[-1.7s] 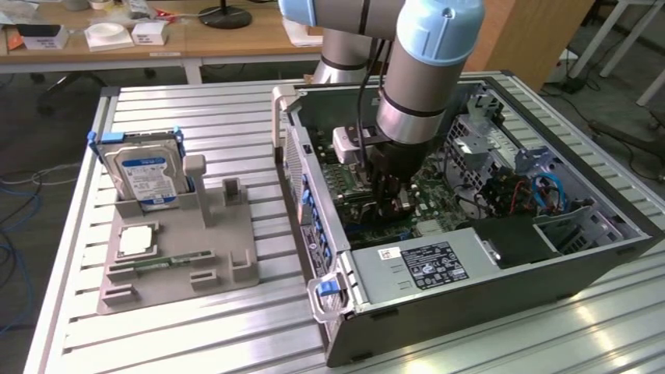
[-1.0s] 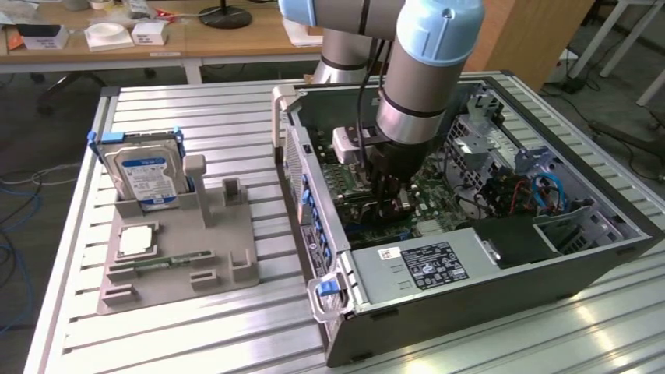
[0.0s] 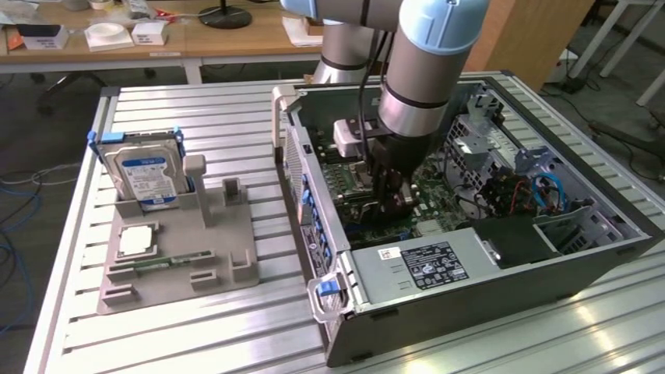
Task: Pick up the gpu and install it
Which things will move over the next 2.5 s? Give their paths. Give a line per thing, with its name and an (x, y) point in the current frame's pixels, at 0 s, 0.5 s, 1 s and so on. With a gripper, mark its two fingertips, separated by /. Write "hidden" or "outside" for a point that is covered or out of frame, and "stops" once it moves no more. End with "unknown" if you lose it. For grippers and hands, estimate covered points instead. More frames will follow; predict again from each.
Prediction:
gripper: (376, 204)/(381, 216) (377, 201)/(382, 213) (378, 198)/(383, 210) (380, 194)/(385, 206) (381, 193)/(385, 203) (383, 198)/(383, 199)

